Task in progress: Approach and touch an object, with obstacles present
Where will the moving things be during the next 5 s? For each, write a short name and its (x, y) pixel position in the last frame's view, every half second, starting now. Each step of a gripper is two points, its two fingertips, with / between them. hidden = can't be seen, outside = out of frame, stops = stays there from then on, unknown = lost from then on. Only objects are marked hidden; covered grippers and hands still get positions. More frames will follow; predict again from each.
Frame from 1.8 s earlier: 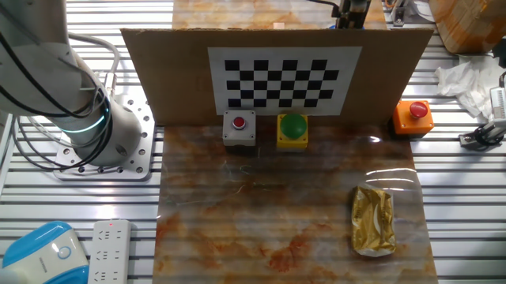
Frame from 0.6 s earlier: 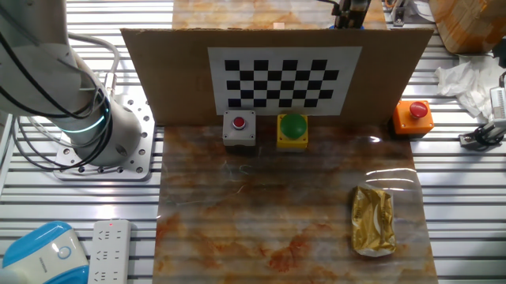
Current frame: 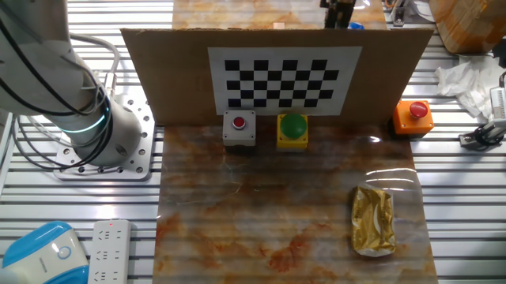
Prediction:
gripper: (332, 50)/(332, 50) (325, 51)/(325, 51) (319, 57)/(319, 57) (311, 63)/(311, 63) stops

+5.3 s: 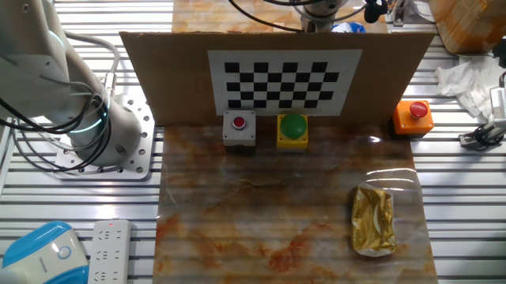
gripper: (309, 63)/(309, 63) (310, 63)/(310, 63) (308, 60)/(308, 60) (305, 54)/(305, 54) (301, 50)/(301, 50) (296, 45)/(296, 45) (292, 40)/(292, 40) (288, 37)/(288, 37) stops

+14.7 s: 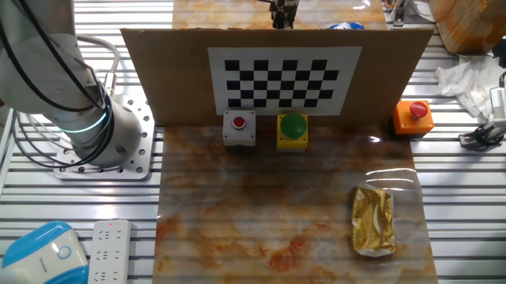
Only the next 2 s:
gripper: (280, 41)/(280, 41) (280, 35)/(280, 35) (276, 18)/(276, 18) (276, 3)/(276, 3) outside

